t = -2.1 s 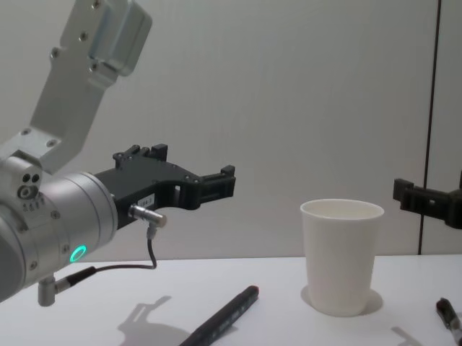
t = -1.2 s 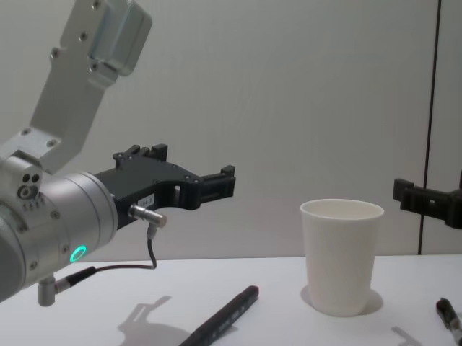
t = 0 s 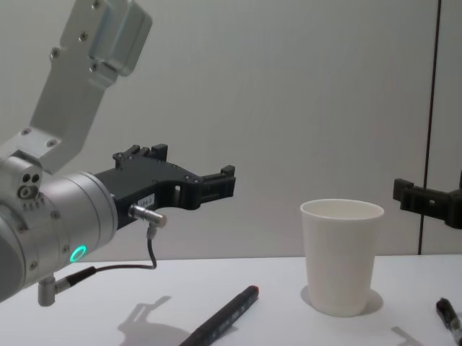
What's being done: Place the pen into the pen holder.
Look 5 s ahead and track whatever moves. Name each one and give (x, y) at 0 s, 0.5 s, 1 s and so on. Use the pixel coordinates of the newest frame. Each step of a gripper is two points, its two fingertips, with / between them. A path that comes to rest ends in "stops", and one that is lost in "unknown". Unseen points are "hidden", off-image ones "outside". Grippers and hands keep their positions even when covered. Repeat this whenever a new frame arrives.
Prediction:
right gripper: (398, 189)/(461, 177) (401, 192)/(461, 181) (416, 208)/(461, 198) (430, 224)/(461, 214) (439, 243)/(461, 234) (432, 272)/(461, 263) (436, 292)/(461, 284) (434, 303)/(461, 294) (431, 312)/(461, 303) (427, 320)/(461, 311) (428, 325)/(461, 316)

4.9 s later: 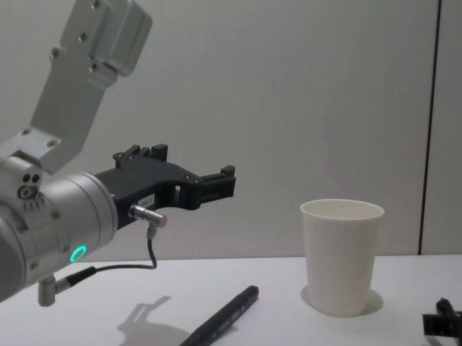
black click pen: (458, 334) (458, 334) (458, 334) (460, 334) (460, 326) (459, 313) (458, 300) (439, 247) (416, 184) (389, 147) (356, 150)
right gripper: (427, 324)/(461, 315) (429, 328)/(461, 318) (430, 332)/(461, 322) (446, 331)/(461, 325) (452, 323)/(461, 319) (451, 311)/(461, 307) (451, 299)/(461, 294) (432, 244)/(444, 240) (407, 179)/(422, 176) (380, 142)/(395, 138) (347, 146)/(361, 142)

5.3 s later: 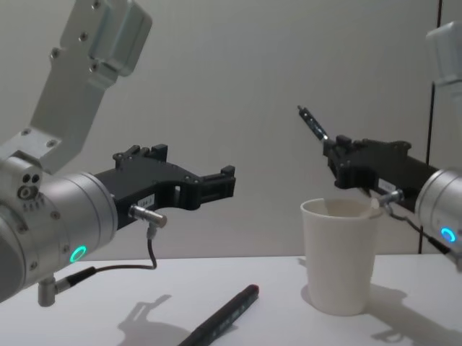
black click pen: (336, 152) (326, 172) (316, 191) (299, 197) (291, 201) (296, 196) (297, 222) (344, 240) stops
white paper cup: (341, 257) (340, 258) (339, 258) (334, 254) (331, 253) (332, 249) (323, 242) (334, 250) stops
right gripper: (327, 148)/(341, 143) (313, 159)/(332, 153) (299, 171)/(323, 162) (285, 181)/(324, 167) (279, 185)/(331, 165) (284, 179)/(336, 164) (289, 149)/(341, 143) (285, 122)/(336, 122) (289, 110)/(341, 113) (313, 103)/(368, 105) (333, 106)/(390, 108)

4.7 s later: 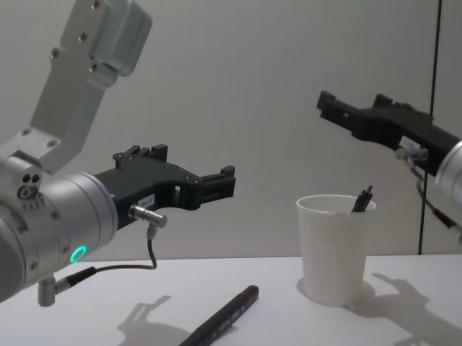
left gripper: (163, 153)/(230, 176) (163, 153)/(230, 176) (163, 153)/(230, 176) (163, 153)/(230, 176) (163, 153)/(230, 176) (165, 155)/(232, 177) (165, 173)/(231, 194) (169, 214)/(235, 235) (180, 266)/(243, 295) (183, 302)/(249, 330) (175, 315)/(242, 340)
right gripper: (322, 99)/(378, 102) (341, 110)/(398, 111) (365, 138)/(425, 136) (390, 176)/(454, 168) (397, 188)/(461, 177) stops

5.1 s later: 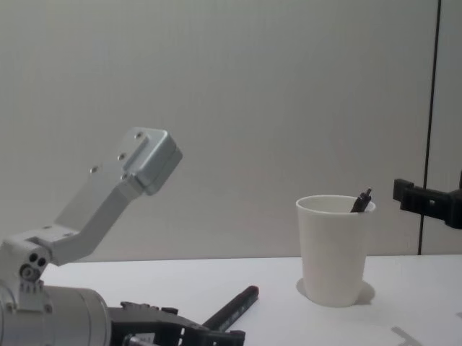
black marker with red tip: (217, 323) (217, 323) (217, 323) (217, 323) (217, 323) (217, 323) (217, 323) (218, 323) (219, 322) (218, 316) (214, 273)
left gripper: (173, 316)/(240, 341) (170, 322)/(236, 344) (171, 322)/(238, 345) (176, 323)/(236, 344) (180, 323)/(234, 344) (186, 325)/(232, 343) (189, 326)/(228, 342) (192, 327)/(221, 341) (196, 328)/(212, 339) (195, 324)/(209, 334) (191, 283)/(205, 292)

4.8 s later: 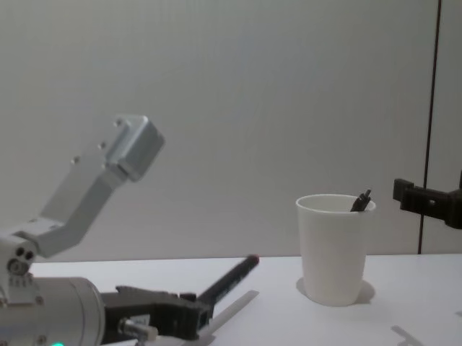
black marker with red tip: (214, 293) (214, 233) (233, 184) (277, 164) (296, 158) (298, 154) (311, 150) (329, 148) (334, 150) (338, 151) (339, 151)
left gripper: (192, 301)/(206, 311) (188, 247)/(204, 254) (202, 202)/(219, 210) (241, 182)/(258, 192) (258, 174)/(275, 186) (261, 169)/(277, 182) (272, 166)/(289, 180) (288, 166)/(305, 180) (293, 168)/(310, 181) (297, 170)/(314, 183) (297, 170)/(315, 183)
right gripper: (398, 189)/(461, 177) (398, 189)/(461, 177) (398, 189)/(461, 177) (398, 189)/(461, 177) (398, 189)/(461, 177) (398, 189)/(461, 177) (398, 189)/(461, 177) (398, 187)/(461, 176) (397, 181)/(461, 173) (399, 172)/(460, 167) (406, 161)/(461, 159)

